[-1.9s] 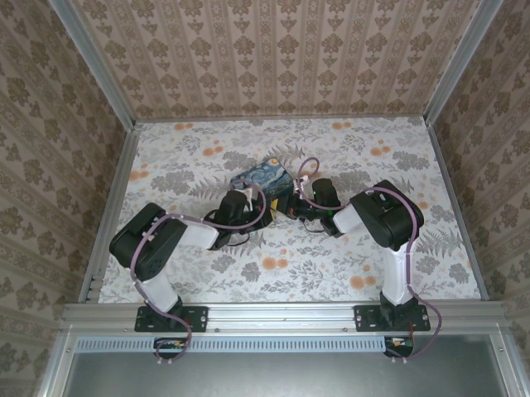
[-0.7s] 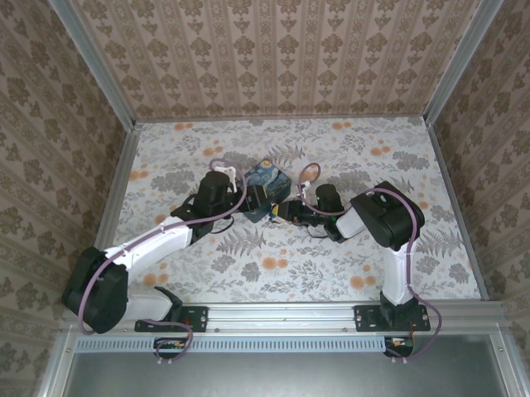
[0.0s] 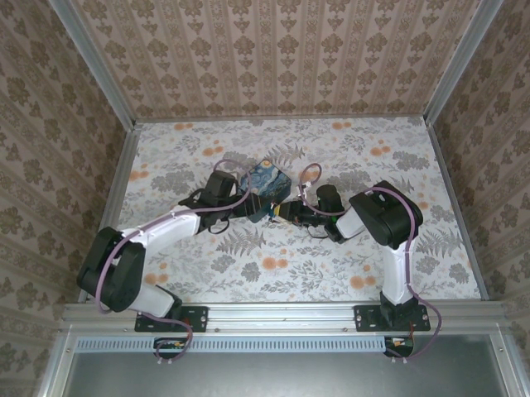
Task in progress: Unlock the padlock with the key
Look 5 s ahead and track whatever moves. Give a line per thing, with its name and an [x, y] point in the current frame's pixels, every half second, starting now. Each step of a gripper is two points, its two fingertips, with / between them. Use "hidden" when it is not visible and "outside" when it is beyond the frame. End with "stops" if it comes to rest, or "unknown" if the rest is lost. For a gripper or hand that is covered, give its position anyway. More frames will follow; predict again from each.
blue Starry Night tin box: [264, 189] [264, 188] [265, 186] [266, 185] [266, 184] [266, 183] [268, 182] [269, 181] [269, 180] [266, 178] [270, 176]
small blue padlock: [272, 210] [272, 204] [274, 206] [274, 207] [273, 207] [274, 207] [275, 206] [276, 205] [277, 204] [279, 195] [284, 194]
small metal key: [272, 220] [267, 213] [269, 215] [271, 216] [273, 216] [274, 216] [275, 215] [276, 214] [277, 213] [277, 203] [281, 201]
robot's left gripper: [237, 206]/[255, 203] [234, 204]/[253, 202] [236, 202]/[255, 200] [237, 201]/[255, 199] [238, 201]/[256, 199] [239, 200]/[258, 198] [240, 200]/[258, 197] [241, 199]/[259, 197] [241, 199]/[259, 197] stops
robot's right gripper: [275, 211]/[277, 213] [275, 210]/[275, 210] [276, 206]/[280, 210] [276, 206]/[282, 210] [275, 205]/[281, 209] [276, 205]/[278, 206] [277, 204]/[278, 204] [279, 204]/[280, 205] [279, 203]/[280, 204] [282, 190]/[282, 190] [288, 191]/[288, 191]

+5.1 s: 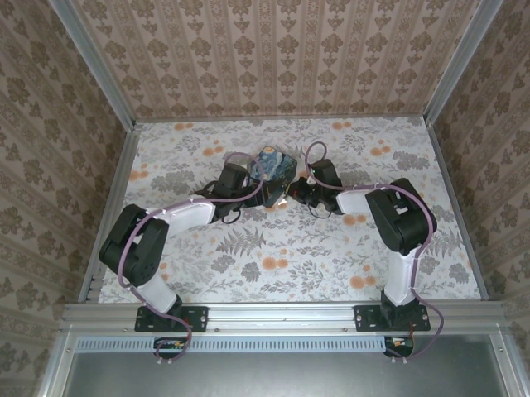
blue Starry Night tin box: [272, 175] [272, 175] [285, 165] [288, 169] [281, 183] [282, 185] [281, 185] [282, 181] [281, 176] stops
small blue padlock: [285, 194] [287, 192] [298, 184] [300, 189] [295, 203] [296, 203] [297, 202] [300, 196] [306, 187] [309, 201] [303, 227]
small metal key: [282, 202] [283, 199] [295, 190] [297, 194] [291, 208] [293, 209] [294, 209] [298, 202] [304, 194] [307, 208] [301, 235]
robot's left gripper: [246, 197]/[263, 194] [248, 196]/[265, 194] [242, 211]/[258, 210] [235, 213]/[254, 211] [241, 196]/[261, 196] [242, 192]/[262, 194] [245, 188]/[265, 191] [249, 186]/[267, 188] [254, 182]/[272, 185] [254, 182]/[272, 185] [252, 191]/[272, 194]
robot's right gripper: [289, 191]/[290, 191] [291, 189]/[291, 189] [309, 173]/[309, 173] [300, 188]/[300, 188] [297, 203]/[297, 203] [297, 202]/[297, 202] [301, 201]/[301, 201] [300, 196]/[301, 197] [307, 177]/[307, 178] [312, 200]/[312, 200] [304, 230]/[305, 230]

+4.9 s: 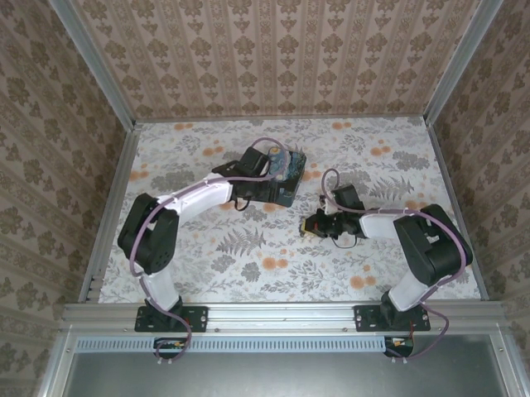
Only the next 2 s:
robot's left gripper: [253, 191]/[273, 194] [235, 184]/[257, 185] [188, 176]/[219, 171] [146, 185]/[178, 178] [148, 194]/[178, 190]
robot's right gripper: [304, 228]/[304, 228] [310, 220]/[323, 226] [333, 192]/[356, 201] [368, 172]/[398, 180] [369, 182]/[398, 188]

